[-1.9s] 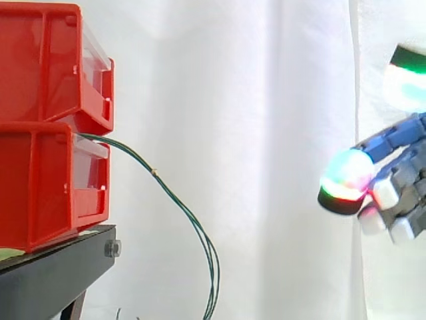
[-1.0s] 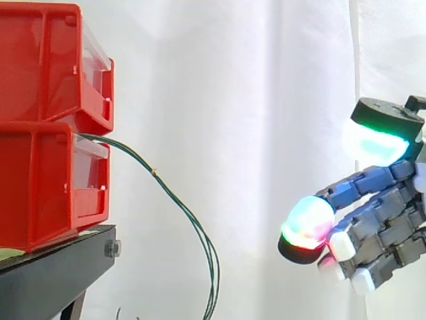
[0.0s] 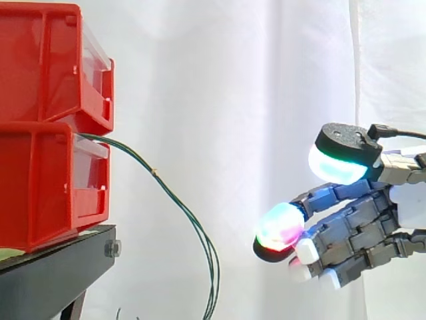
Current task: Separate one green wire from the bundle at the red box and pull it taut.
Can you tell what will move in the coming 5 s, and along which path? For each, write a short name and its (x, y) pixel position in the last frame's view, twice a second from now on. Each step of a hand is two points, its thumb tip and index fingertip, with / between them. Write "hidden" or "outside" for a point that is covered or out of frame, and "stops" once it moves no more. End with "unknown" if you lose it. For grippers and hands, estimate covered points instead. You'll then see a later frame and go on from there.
thin green wire: (191, 217) (191, 217) (190, 217) (188, 217) (187, 217) (189, 216) (191, 215) (196, 213) (203, 210) (202, 211) (199, 213)
green wire bundle: (189, 216) (189, 216) (188, 216) (187, 217) (187, 217) (189, 216) (190, 215) (195, 214) (202, 211) (200, 212) (197, 213)
five-fingered robot hand: (323, 167)/(275, 224) (296, 171)/(248, 227) (274, 175)/(223, 232) (254, 180)/(199, 238) (234, 185)/(175, 243) (221, 166)/(163, 224) (212, 167)/(155, 221) (203, 167)/(143, 222) (201, 158)/(140, 215) (202, 166)/(145, 223) (204, 172)/(151, 226)

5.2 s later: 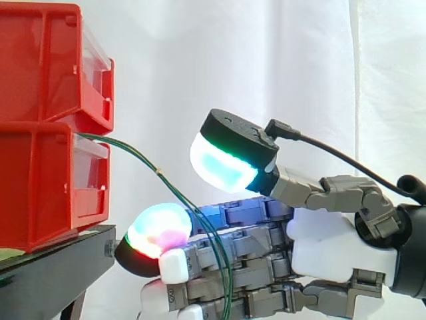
thin green wire: (199, 213) (204, 210) (210, 207) (215, 202) (221, 196) (224, 192) (227, 190) (230, 188) (234, 189) (235, 193) (241, 190)
green wire bundle: (197, 213) (202, 210) (207, 207) (212, 203) (217, 198) (221, 194) (225, 191) (228, 189) (232, 189) (233, 193) (227, 197)
five-fingered robot hand: (204, 171)/(153, 224) (199, 168)/(155, 211) (194, 166)/(157, 198) (191, 158)/(160, 188) (190, 142)/(164, 183) (194, 143)/(171, 178) (198, 147)/(178, 172) (203, 153)/(185, 167) (204, 157)/(188, 168) (201, 147)/(185, 171) (198, 140)/(179, 173)

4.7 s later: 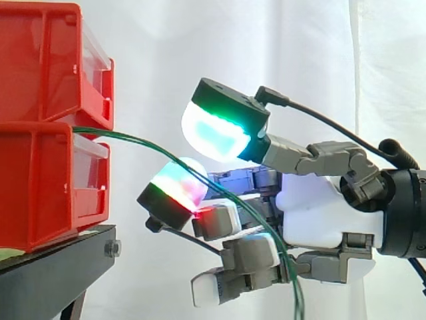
thin green wire: (233, 197) (247, 186) (256, 179) (255, 175) (255, 169) (257, 166) (260, 163) (254, 166) (249, 169) stops
green wire bundle: (231, 196) (225, 197) (222, 197) (225, 191) (223, 188) (206, 196) (190, 203) stops
five-fingered robot hand: (199, 141)/(182, 174) (197, 139)/(177, 173) (196, 137)/(174, 171) (195, 138)/(176, 167) (198, 140)/(181, 163) (206, 137)/(188, 161) (213, 133)/(195, 159) (213, 137)/(195, 162) (210, 132)/(195, 164) (208, 138)/(195, 164) (208, 146)/(198, 163)

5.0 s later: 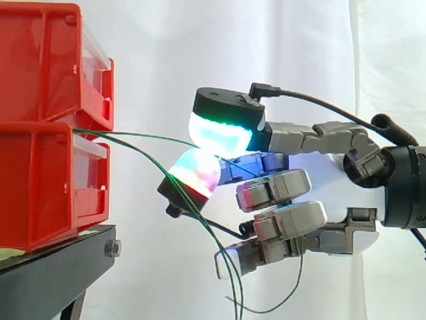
thin green wire: (251, 172) (265, 158) (276, 160) (279, 159) (278, 154) stops
five-fingered robot hand: (208, 146)/(198, 163) (239, 137)/(229, 154) (259, 144)/(249, 161) (263, 143)/(253, 161) (263, 138)/(252, 156) stops

